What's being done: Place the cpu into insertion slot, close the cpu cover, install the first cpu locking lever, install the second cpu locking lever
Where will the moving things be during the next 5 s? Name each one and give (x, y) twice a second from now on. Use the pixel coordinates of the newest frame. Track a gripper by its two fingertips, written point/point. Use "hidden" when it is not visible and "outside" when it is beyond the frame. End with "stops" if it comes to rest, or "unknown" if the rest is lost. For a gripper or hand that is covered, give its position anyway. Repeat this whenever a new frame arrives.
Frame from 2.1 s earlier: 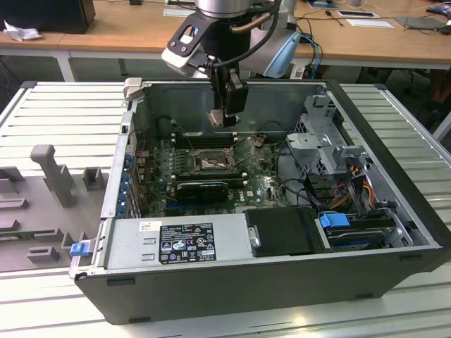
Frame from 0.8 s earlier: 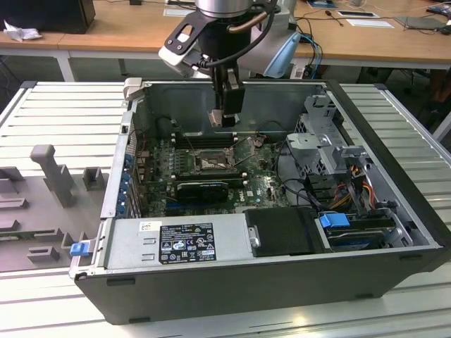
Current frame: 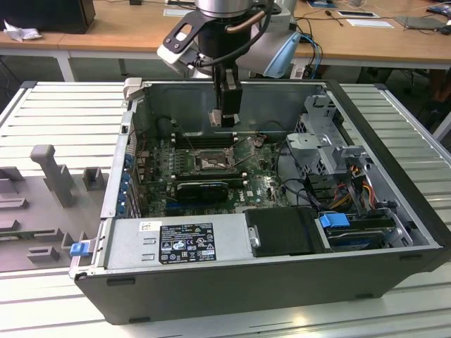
silver square CPU: (224, 118) (224, 118) (224, 118) (224, 118) (225, 118) (224, 120) (224, 121) (224, 123) (223, 126) (223, 129) (223, 132)
gripper: (227, 127)/(223, 112) (227, 127)/(224, 112) (226, 127)/(224, 112) (226, 128)/(225, 112) (226, 128)/(225, 113) (225, 128)/(226, 113) (225, 130)/(226, 115) (225, 133)/(225, 118) (224, 136)/(225, 120) (224, 139)/(225, 124) (224, 142)/(225, 127)

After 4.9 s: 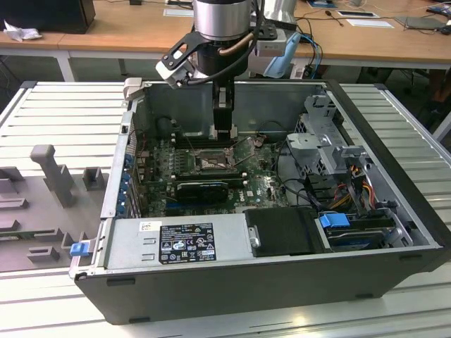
silver square CPU: (223, 131) (222, 134) (222, 135) (221, 135) (221, 135) (220, 135) (220, 136) (219, 137) (219, 139) stops
gripper: (224, 141)/(225, 126) (223, 144)/(224, 129) (223, 145)/(222, 130) (223, 145)/(221, 129) (223, 145)/(220, 130) (223, 145)/(220, 130) (222, 145)/(220, 130) (221, 145)/(219, 130) (221, 145)/(218, 130) (220, 146)/(217, 131) (219, 152)/(216, 137)

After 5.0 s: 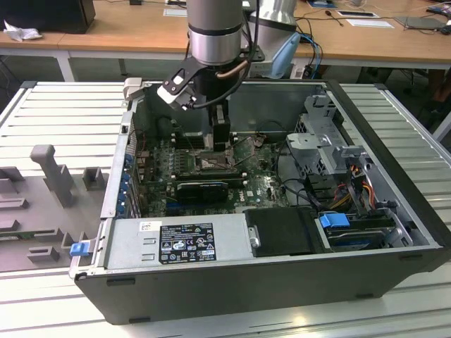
silver square CPU: (217, 142) (216, 146) (215, 151) (215, 154) (214, 156) stops
gripper: (219, 152)/(216, 137) (218, 157)/(216, 142) (217, 160)/(215, 146) (216, 164)/(214, 150) (215, 166)/(213, 152) stops

